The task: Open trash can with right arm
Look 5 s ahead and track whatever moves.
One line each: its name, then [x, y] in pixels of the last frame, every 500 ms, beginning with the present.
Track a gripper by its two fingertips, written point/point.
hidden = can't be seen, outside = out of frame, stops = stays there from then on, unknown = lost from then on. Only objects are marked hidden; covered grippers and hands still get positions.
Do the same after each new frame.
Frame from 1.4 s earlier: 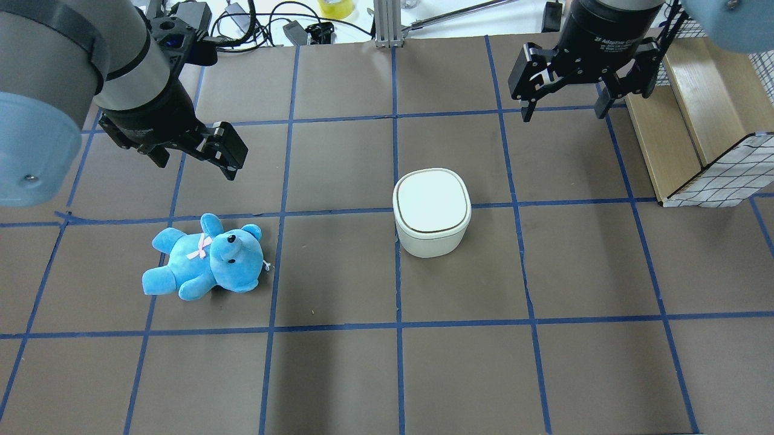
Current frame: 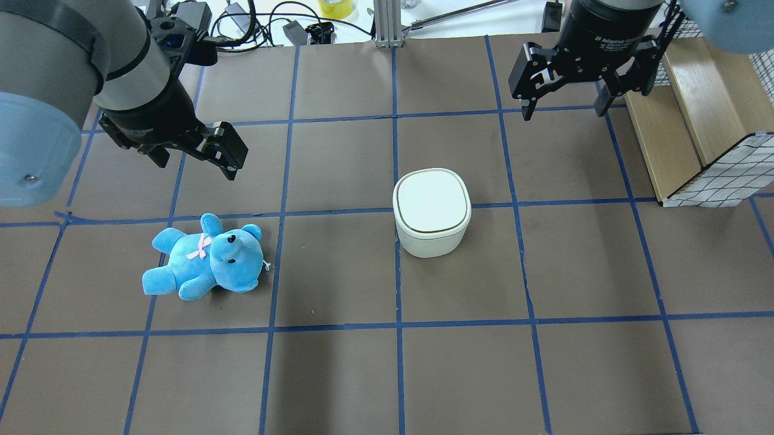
robot's right gripper: [528, 116]/[596, 112] [529, 115]/[598, 111] [529, 115]/[598, 112] [529, 115]/[598, 112] [529, 115]/[597, 111] [529, 115]/[597, 111] [529, 115]/[598, 111] [529, 116]/[592, 113] [547, 122]/[555, 121] [533, 121]/[534, 121] [508, 132]/[508, 132]

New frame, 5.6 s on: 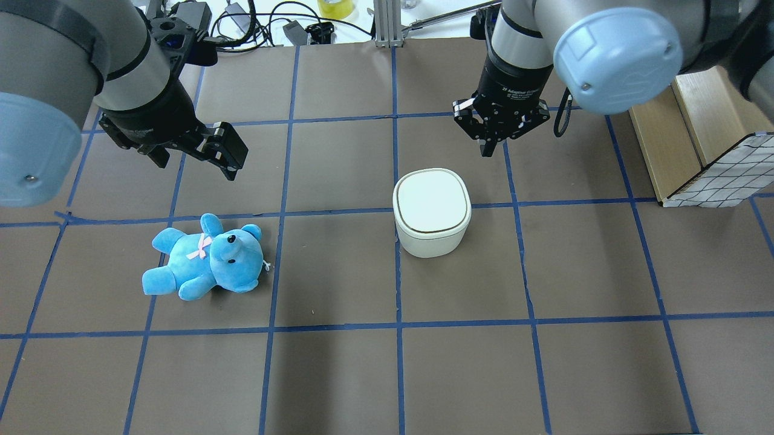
robot's right gripper: [484, 156]/[484, 156] [477, 169]/[477, 169] [469, 175]/[470, 175] [468, 186]/[468, 186] [467, 192]/[468, 192] [459, 193]/[459, 193] [459, 198]/[459, 198] [458, 200]/[459, 200] [458, 200]/[458, 200] [463, 184]/[464, 184] [476, 158]/[476, 158]

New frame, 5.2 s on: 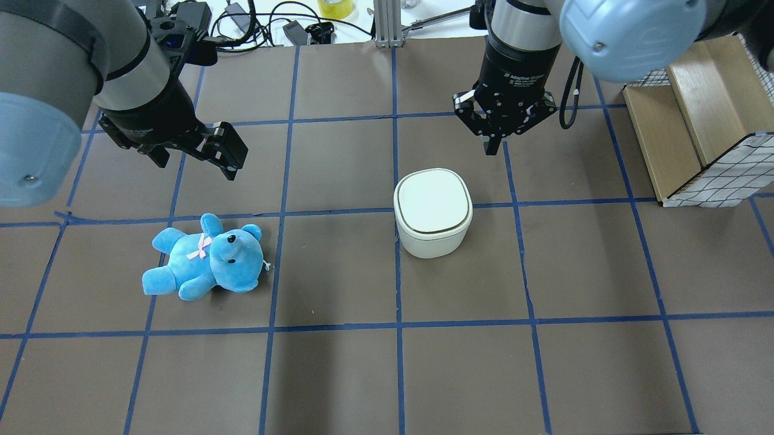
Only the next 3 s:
robot's right gripper: [488, 152]/[488, 152] [517, 146]/[517, 146] [549, 138]/[550, 138] [551, 139]/[587, 137] [541, 132]/[609, 126] stops

